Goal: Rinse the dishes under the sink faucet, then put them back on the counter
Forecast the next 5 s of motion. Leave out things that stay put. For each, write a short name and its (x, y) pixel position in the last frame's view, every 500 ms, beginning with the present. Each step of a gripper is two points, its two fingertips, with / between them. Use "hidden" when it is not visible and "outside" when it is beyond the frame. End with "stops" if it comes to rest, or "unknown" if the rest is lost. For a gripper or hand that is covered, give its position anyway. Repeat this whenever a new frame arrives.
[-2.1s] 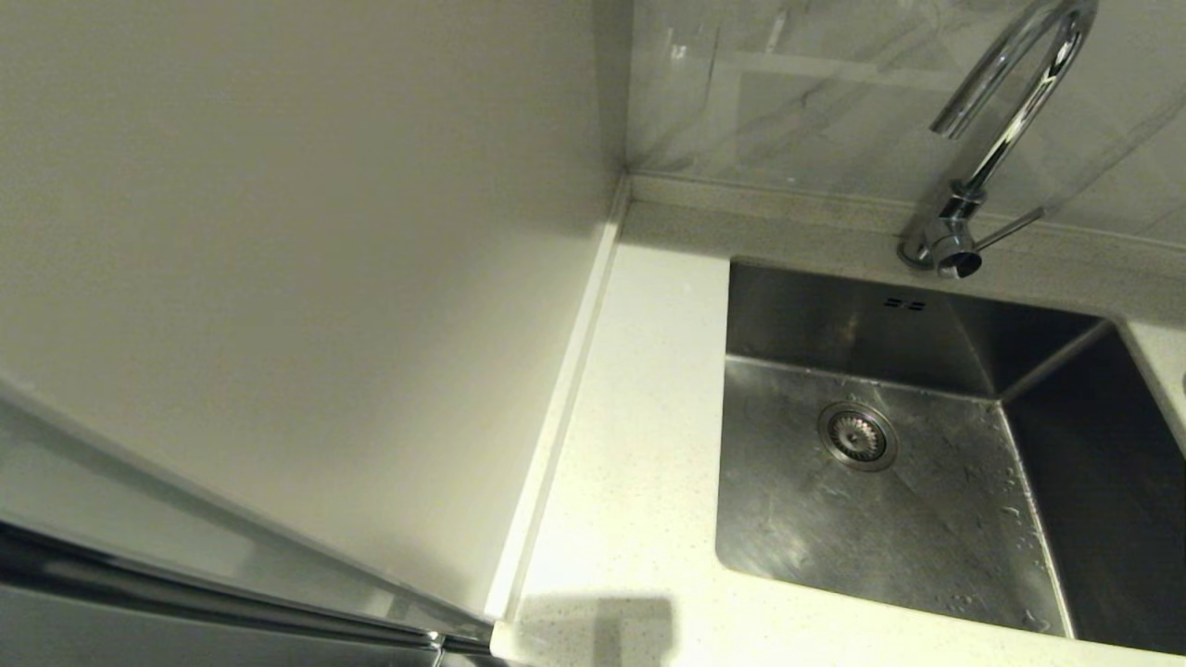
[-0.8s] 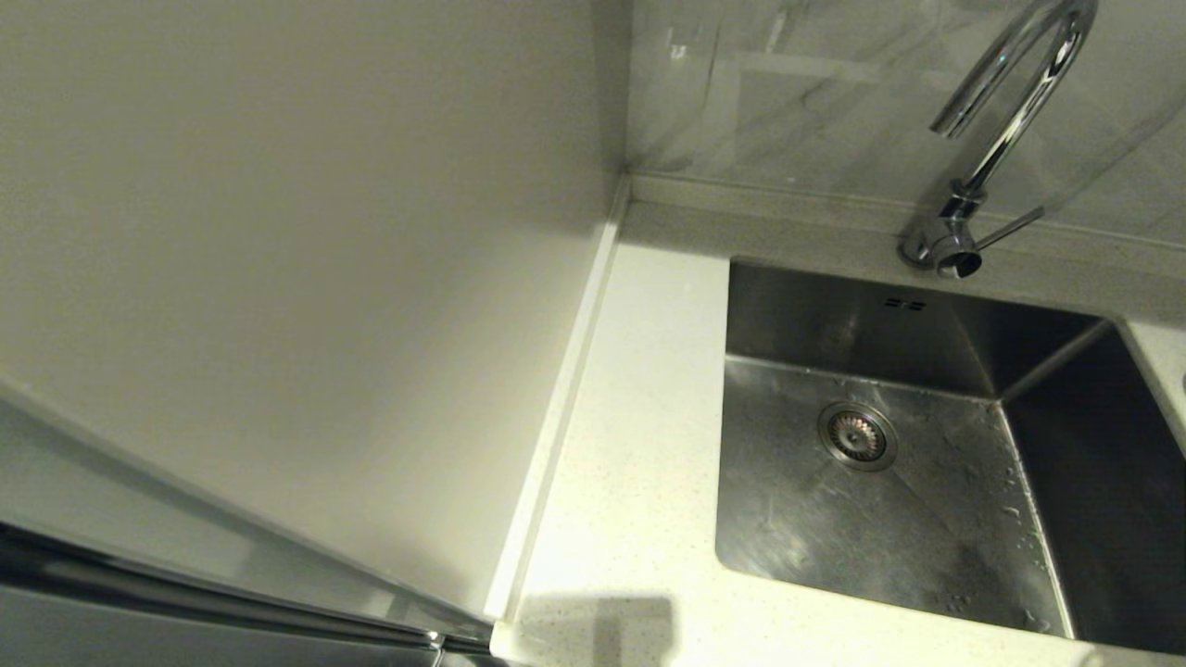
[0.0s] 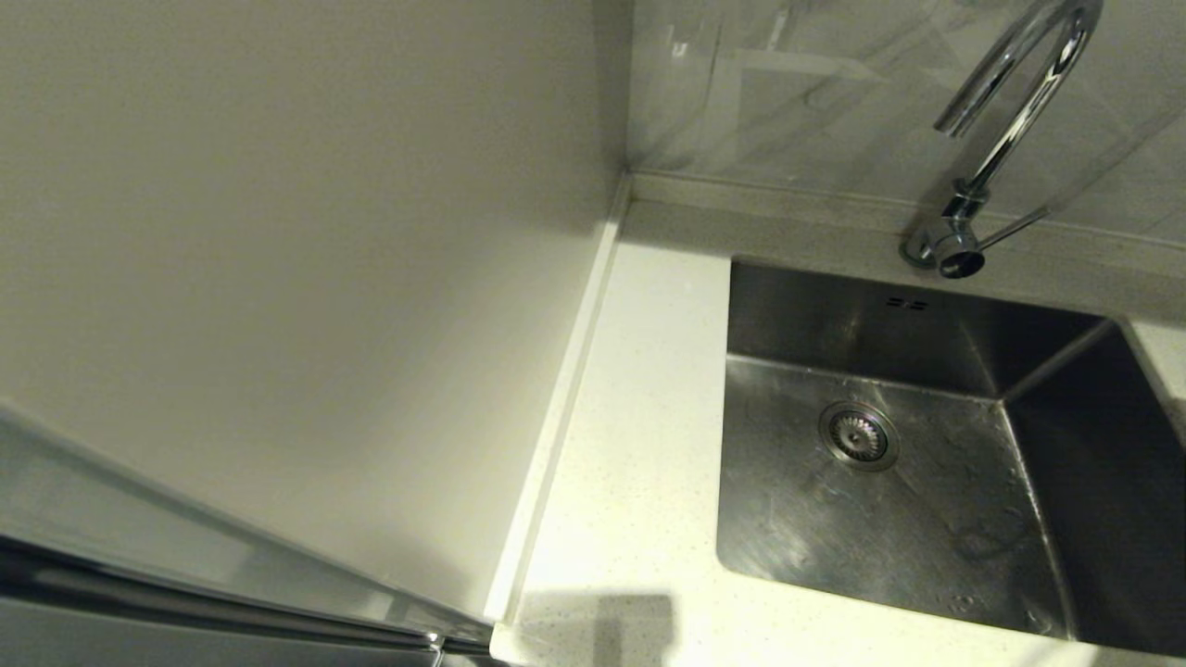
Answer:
white bowl: hidden hidden hidden hidden hidden hidden hidden (1184, 422) (1113, 429) (1024, 437) (950, 440)
robot's right gripper: outside outside outside outside outside outside outside (1166, 406)/(1170, 406) (1028, 438)/(1031, 438) (973, 443)/(976, 442) (932, 442)/(935, 441)

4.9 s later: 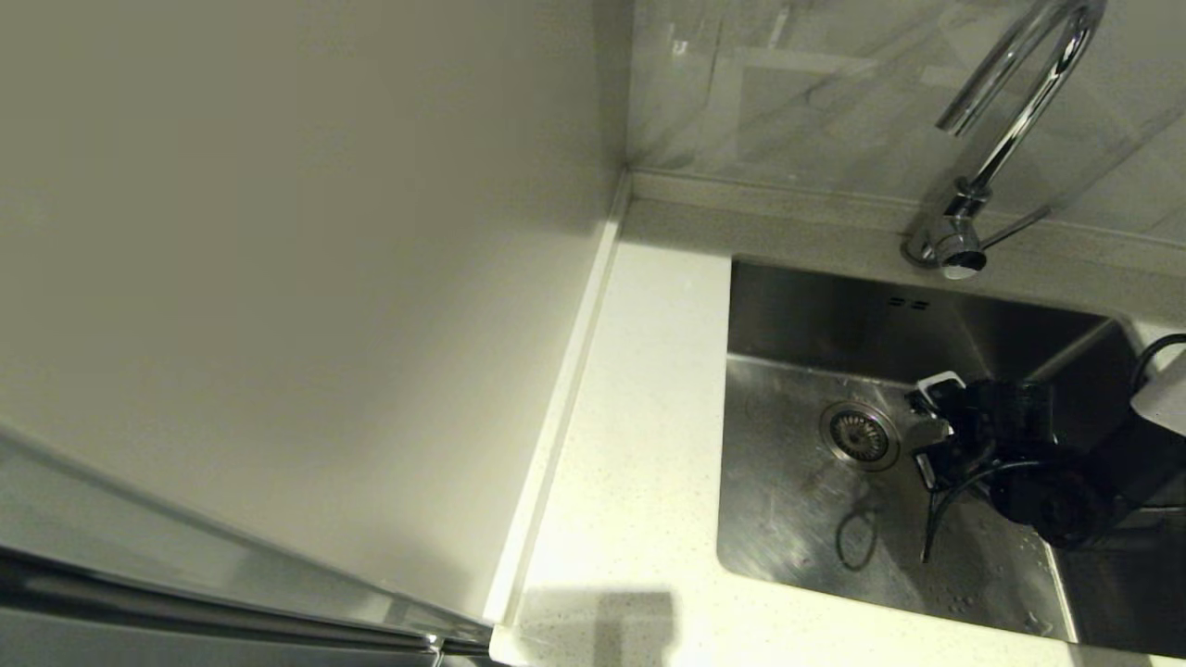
white bowl: (958, 443) (931, 434) (949, 441) (959, 444) stops
robot's right gripper: (939, 446)/(942, 445) (917, 449)/(920, 448) (915, 452)/(918, 451) (908, 451)/(924, 447) (901, 447)/(952, 434) (931, 454)/(1003, 441) (1077, 452)/(1182, 444) outside outside outside outside

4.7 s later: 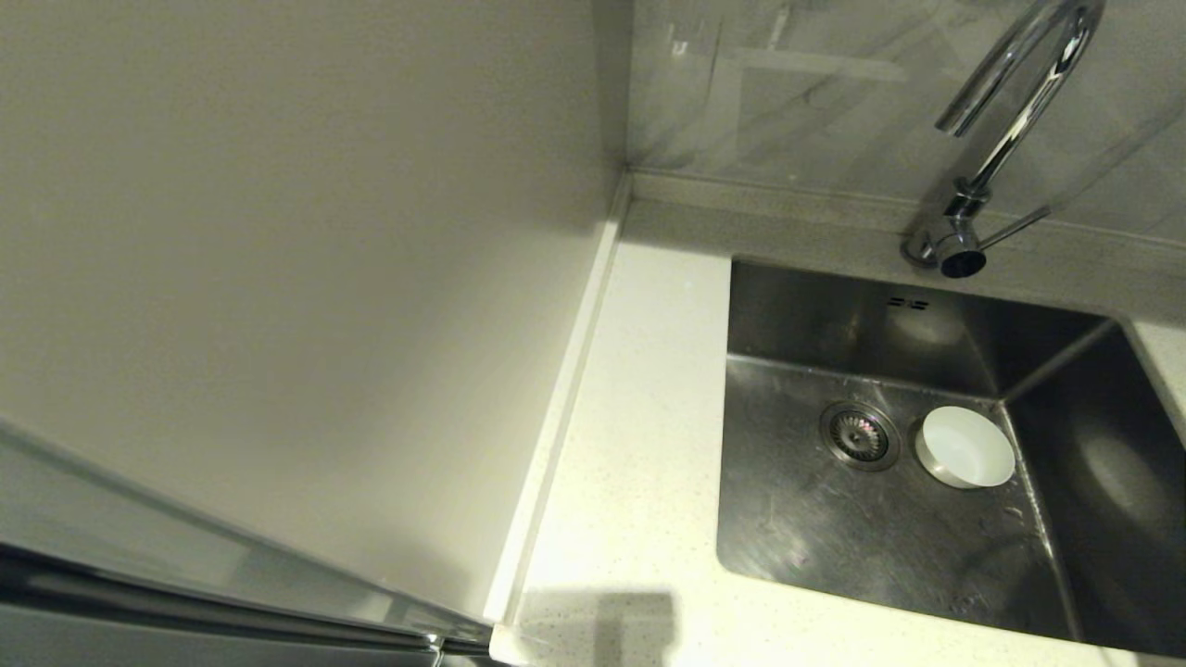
blue-grey bowl: hidden hidden hidden hidden (1184, 539) (1135, 523) (1069, 501) (1023, 497) (985, 499) (947, 502) (928, 501)
robot's right gripper: outside outside outside outside outside (1070, 521)/(1073, 521) (991, 484)/(994, 484) (951, 484)/(954, 484) (898, 491)/(900, 491) (885, 494)/(887, 495) (876, 493)/(879, 493)

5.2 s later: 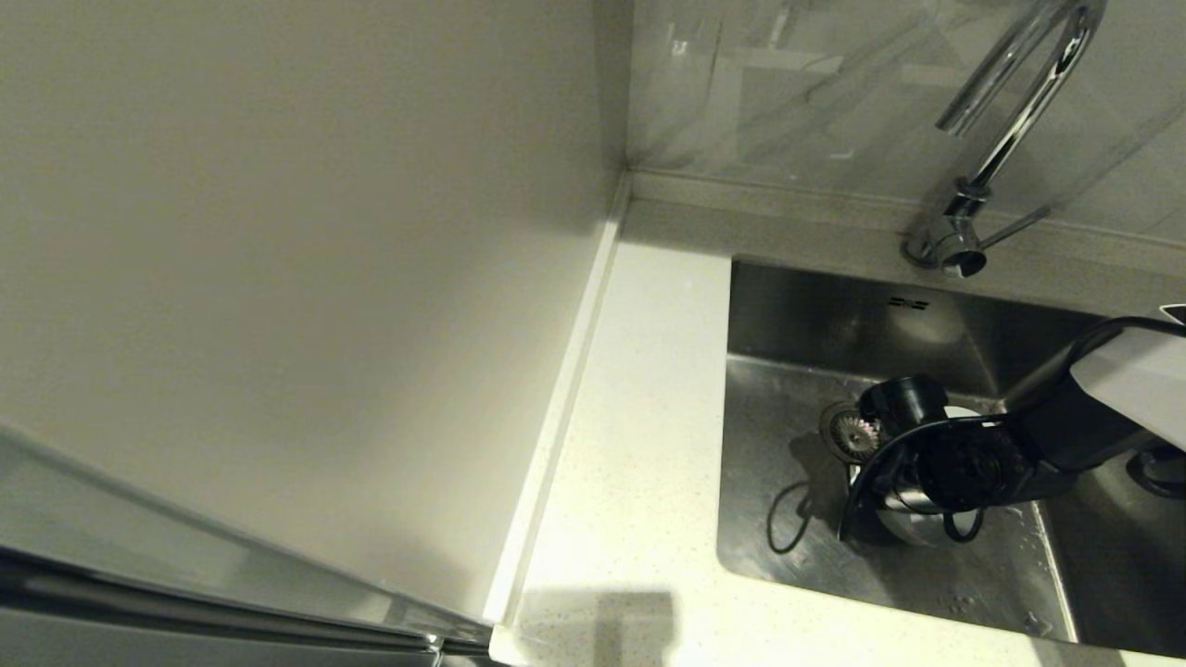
blue-grey bowl: (923, 500) (911, 503) (903, 504) stops
robot's right gripper: (871, 491)/(873, 491) (855, 491)/(857, 492) (842, 497)/(863, 497) (831, 494)/(886, 496) (871, 481)/(948, 483) (925, 495)/(1020, 497) (1041, 509)/(1148, 520) outside outside outside outside

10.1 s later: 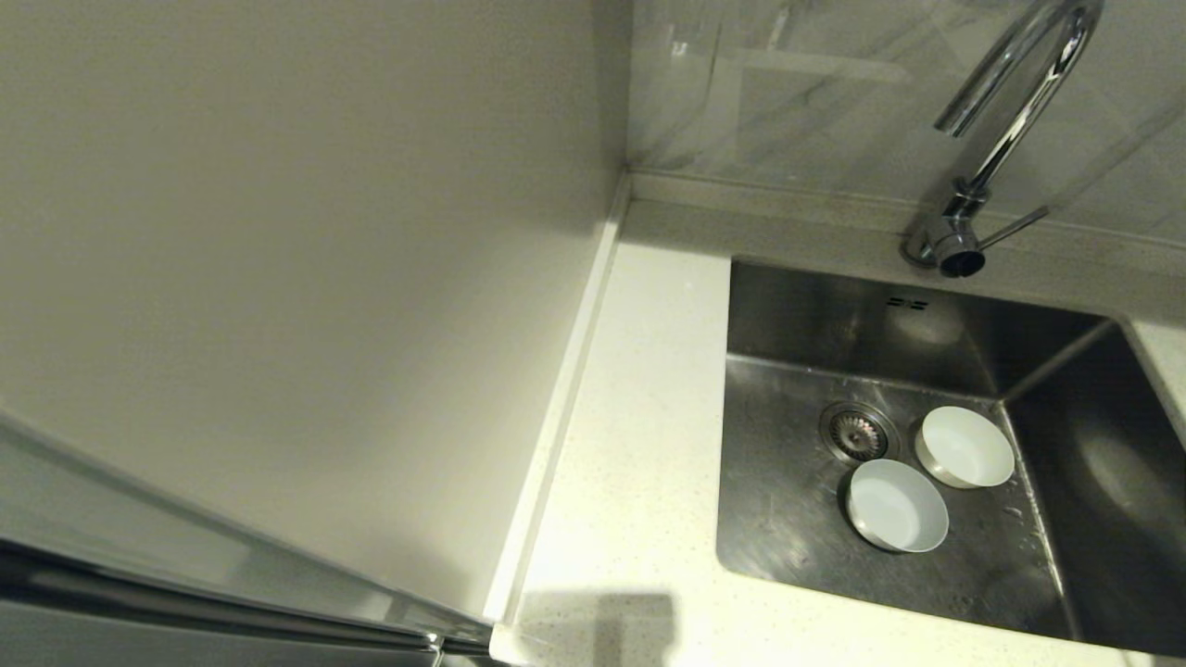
robot's right gripper: outside outside outside outside outside outside outside outside outside (1094, 601)/(1096, 603) (1003, 547)/(1006, 547)

